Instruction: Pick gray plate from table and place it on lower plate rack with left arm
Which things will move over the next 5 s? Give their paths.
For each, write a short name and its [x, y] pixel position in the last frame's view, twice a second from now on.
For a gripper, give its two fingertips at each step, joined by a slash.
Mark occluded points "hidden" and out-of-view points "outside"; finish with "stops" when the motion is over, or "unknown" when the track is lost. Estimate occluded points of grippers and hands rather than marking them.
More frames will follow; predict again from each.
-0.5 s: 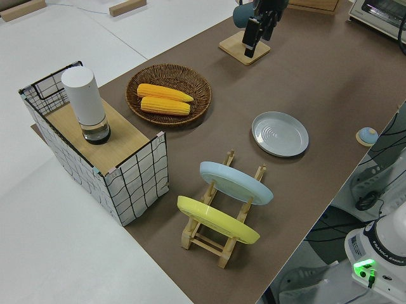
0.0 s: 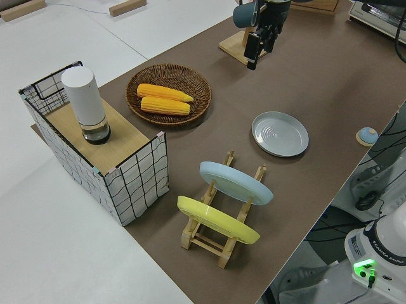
gray plate: [280, 134] [280, 134] [280, 134] [280, 134] [280, 135] [280, 135] [275, 129] [271, 122] [264, 121] [258, 127] [253, 137]
robot's left gripper: [267, 53]/[252, 69] [266, 77]/[252, 93] [265, 103]/[252, 120] [270, 124]/[258, 141] [269, 139]/[260, 151] [263, 147]/[260, 151] [262, 147]/[261, 148] [260, 133]/[259, 133] [257, 124]/[256, 124] [250, 131]/[249, 131] [252, 131]/[252, 131]

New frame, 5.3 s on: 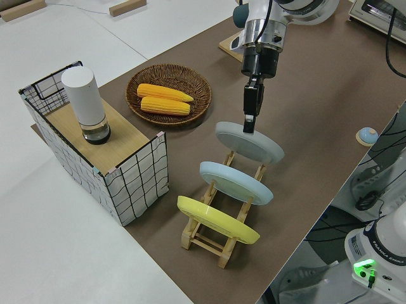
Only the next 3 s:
gray plate: [250, 143] [250, 147] [250, 151] [250, 155] stops
robot's left gripper: [248, 133]/[248, 133] [251, 137]/[251, 137] [251, 139]/[251, 138] [256, 135]/[256, 133] [262, 101]/[261, 108] [269, 70]/[260, 82] [278, 64]/[260, 75]

